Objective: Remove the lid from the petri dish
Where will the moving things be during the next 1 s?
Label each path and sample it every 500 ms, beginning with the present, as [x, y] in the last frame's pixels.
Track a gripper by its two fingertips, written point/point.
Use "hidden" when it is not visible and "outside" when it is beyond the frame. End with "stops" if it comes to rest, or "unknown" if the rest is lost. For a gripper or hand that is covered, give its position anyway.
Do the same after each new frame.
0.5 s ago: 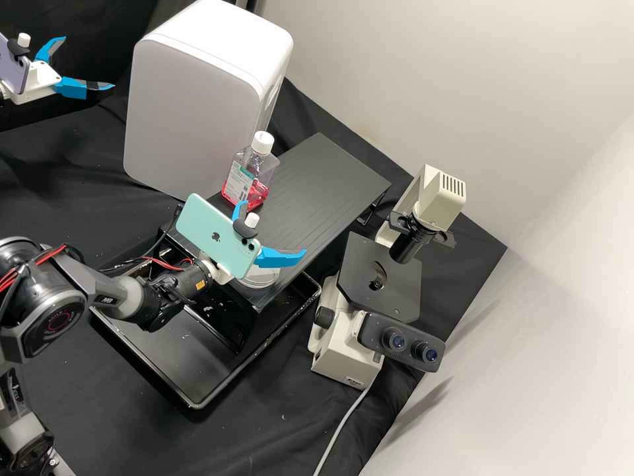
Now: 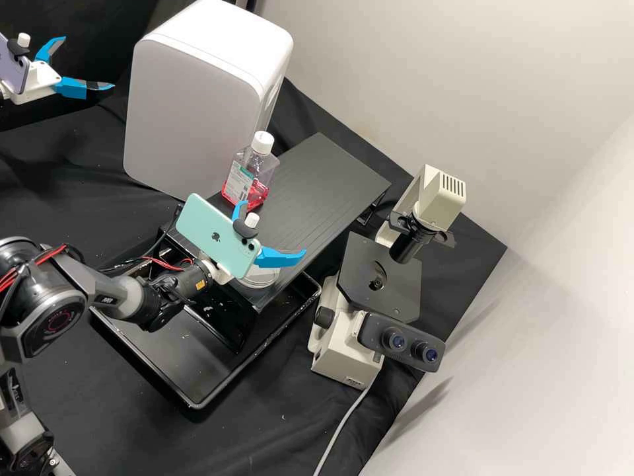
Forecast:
robot's left gripper: [106, 87]/[60, 44] [111, 124]/[79, 79] [97, 167]/[85, 118]

